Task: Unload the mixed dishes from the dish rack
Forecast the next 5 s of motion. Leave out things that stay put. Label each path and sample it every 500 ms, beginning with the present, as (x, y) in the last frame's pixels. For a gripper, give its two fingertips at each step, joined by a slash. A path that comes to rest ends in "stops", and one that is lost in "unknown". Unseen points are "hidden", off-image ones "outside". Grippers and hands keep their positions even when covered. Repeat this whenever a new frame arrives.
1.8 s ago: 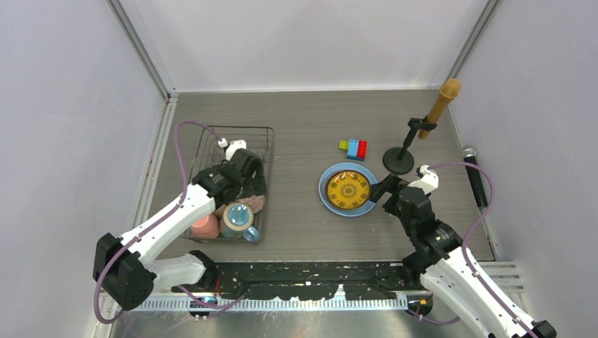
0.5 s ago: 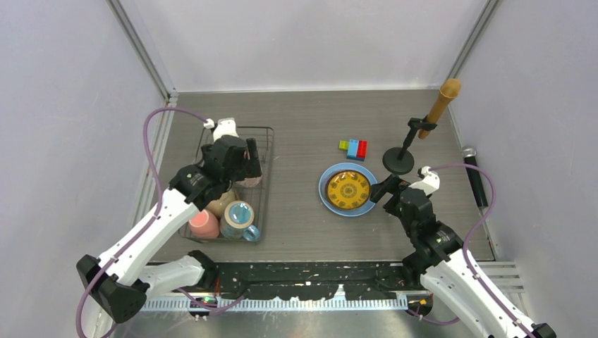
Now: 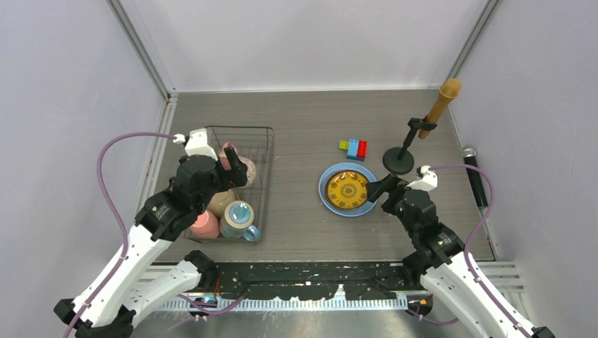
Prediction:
pink patterned mug: (240, 169) (268, 179) (297, 188) (295, 181) (298, 179) (300, 175) (298, 175) (304, 179) (317, 175) (320, 161) (323, 141)
robot's left gripper: (216, 170)/(245, 165) (253, 178)/(276, 181) (281, 185)/(299, 178) (281, 184)/(294, 167) (287, 185)/(294, 165) (290, 182)/(295, 162) (288, 178)/(293, 160) (271, 181)/(283, 164) (233, 176)/(254, 159) (216, 190)/(242, 175) (206, 199)/(232, 185)
robot's right gripper: (367, 185)/(389, 194) (355, 184)/(374, 190) (332, 194)/(346, 184) (321, 194)/(333, 181) (309, 183)/(318, 171) (302, 176)/(306, 167) (303, 171)/(304, 169) (306, 178)/(307, 177) (335, 187)/(338, 188) (332, 161)/(335, 162) (334, 142)/(338, 142)

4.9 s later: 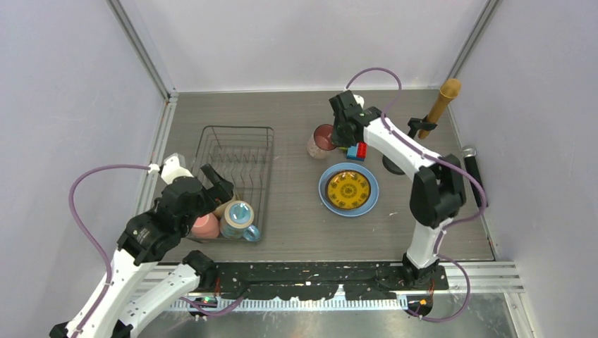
blue mug with orange interior: (239, 221) (239, 221) (239, 221) (239, 221) (239, 221) (239, 221) (239, 221) (239, 221) (239, 221) (238, 220) (234, 211)
robot's left gripper: (205, 198)/(231, 183) (210, 204)/(239, 192) (212, 206)/(241, 196) (216, 210)/(246, 202) (219, 212)/(250, 206) (223, 214)/(253, 207) (223, 214)/(253, 210) (222, 215)/(253, 212) (222, 217)/(251, 215) (219, 215)/(249, 212) (211, 209)/(241, 202)
robot's right gripper: (334, 144)/(338, 145) (334, 144)/(337, 145) (327, 139)/(344, 140) (323, 126)/(350, 130) (336, 156)/(363, 155) (344, 158)/(370, 159) stops

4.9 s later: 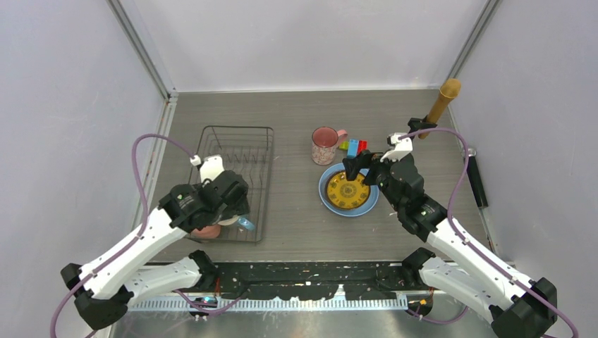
blue mug with orange interior: (234, 212) (236, 199) (249, 197) (265, 197) (281, 198) (281, 195) (288, 192) (297, 192) (310, 193) (337, 197) (329, 189)
robot's left gripper: (212, 211)/(242, 204) (208, 194)/(238, 188) (235, 193)/(262, 193) (262, 189)/(284, 195) (262, 189)/(283, 196) (256, 185)/(278, 193) (267, 181)/(288, 189) (274, 184)/(290, 194) (259, 187)/(282, 191) (231, 191)/(259, 186) (214, 200)/(244, 192)
robot's right gripper: (345, 159)/(370, 159) (335, 162)/(357, 160) (312, 170)/(325, 168) (297, 176)/(297, 182) (290, 181)/(287, 185) (293, 186)/(288, 189) (294, 190)/(289, 192) (299, 192)/(297, 192) (297, 193)/(297, 193) (334, 195)/(338, 195) (327, 189)/(331, 189)

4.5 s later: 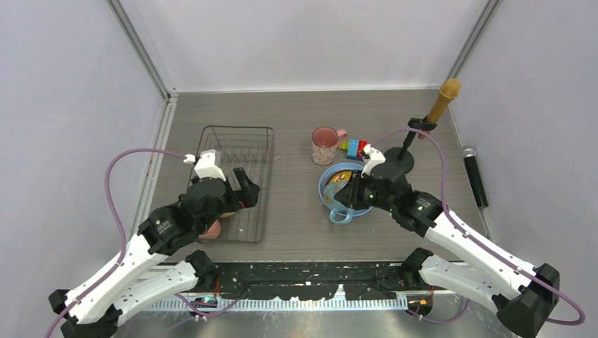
blue mug with orange interior: (341, 198) (328, 189) (315, 179) (307, 175) (304, 174) stops
robot's left gripper: (230, 191)/(259, 186) (214, 200)/(244, 193) (203, 206)/(233, 196) (197, 209)/(229, 200) (195, 210)/(227, 201) (195, 212)/(227, 203) (193, 214)/(225, 205) (186, 218)/(217, 206) (182, 224)/(209, 206) (186, 228)/(212, 208) (187, 231)/(211, 210)
robot's right gripper: (336, 196)/(339, 196) (326, 188)/(330, 188) (305, 177)/(308, 176) (297, 176)/(300, 175) (295, 178)/(299, 176) (292, 175)/(298, 172) (284, 171)/(305, 163) (293, 169)/(319, 159) (303, 171)/(329, 162) stops

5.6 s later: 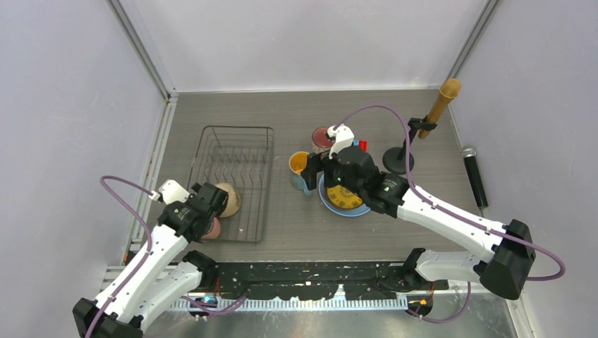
plain salmon mug: (206, 225) (207, 225) (204, 224) (200, 222) (209, 209) (229, 192) (236, 189) (239, 188) (239, 185) (245, 193) (277, 193)
robot's left gripper: (187, 229)/(208, 206) (189, 229)/(208, 209) (187, 229)/(204, 210) (179, 225)/(198, 207) (187, 213)/(206, 198) (208, 196)/(224, 182) (218, 194)/(231, 180) (221, 191)/(232, 176) (221, 186)/(230, 171) (215, 198)/(229, 178) (209, 201)/(227, 181)
robot's right gripper: (302, 173)/(328, 164) (301, 175)/(327, 166) (302, 175)/(328, 166) (300, 175)/(326, 166) (287, 182)/(308, 172) (265, 190)/(279, 185) (250, 192)/(258, 192) (242, 191)/(245, 191) (243, 189)/(243, 189) (247, 196)/(247, 196) (271, 199)/(272, 198)

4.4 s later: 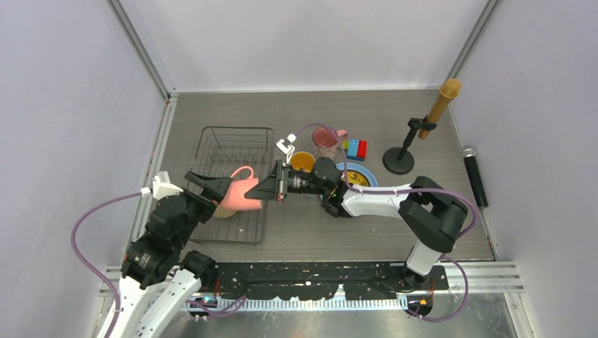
plain salmon mug: (241, 193) (273, 193) (303, 198) (310, 205) (314, 208) stops
robot's left gripper: (216, 197)/(229, 177) (209, 200)/(228, 181) (205, 203)/(228, 185) (198, 210)/(223, 192) (199, 213)/(225, 196) (199, 211)/(224, 193) (194, 210)/(218, 192) (198, 209)/(219, 188) (200, 211)/(217, 189) (206, 207)/(221, 188) (215, 209)/(228, 189)
robot's right gripper: (246, 194)/(246, 194) (266, 200)/(267, 200) (308, 208)/(311, 207) (310, 214)/(312, 212) (305, 214)/(308, 212) (300, 213)/(305, 209) (287, 211)/(311, 192) (271, 200)/(295, 183) (243, 197)/(265, 182) (233, 198)/(254, 182) (230, 201)/(251, 185)

